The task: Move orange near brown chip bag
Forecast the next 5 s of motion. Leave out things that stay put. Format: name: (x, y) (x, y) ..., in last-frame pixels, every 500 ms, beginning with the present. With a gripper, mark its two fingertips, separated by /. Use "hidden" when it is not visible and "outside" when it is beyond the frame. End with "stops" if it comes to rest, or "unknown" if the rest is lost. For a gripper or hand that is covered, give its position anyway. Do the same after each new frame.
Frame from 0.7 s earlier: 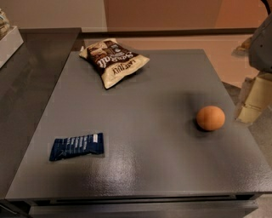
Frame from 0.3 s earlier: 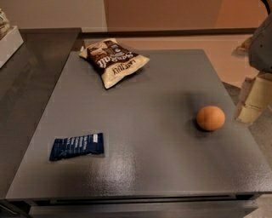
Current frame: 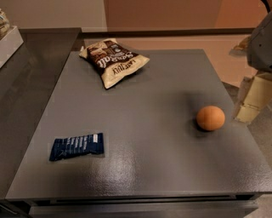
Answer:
orange: (210, 118) (210, 118) (210, 118) (210, 118) (210, 118) (210, 118) (210, 118) (210, 118) (210, 118) (210, 116) (208, 110)
robot gripper: (240, 122)/(232, 52) (234, 128)/(225, 59) (227, 135)/(219, 66) (221, 141)/(214, 72) (219, 145)/(212, 77) (217, 145)/(211, 80) (213, 142)/(210, 80) (210, 140)/(209, 81) (207, 134)/(205, 91) (204, 127)/(203, 102) (202, 120)/(200, 98)

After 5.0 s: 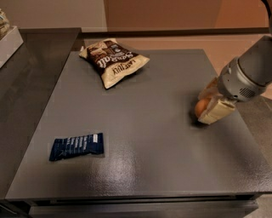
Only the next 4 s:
orange: (208, 110) (195, 93) (181, 82) (168, 73) (161, 70) (158, 71) (156, 74) (155, 73) (155, 72)
robot gripper: (202, 120)/(200, 98) (189, 104)/(189, 82) (176, 91)/(177, 71) (163, 81)/(164, 64) (155, 78)/(157, 62) (152, 78)/(154, 63) (150, 80)/(153, 65) (150, 85)/(155, 60) (150, 89)/(158, 54)

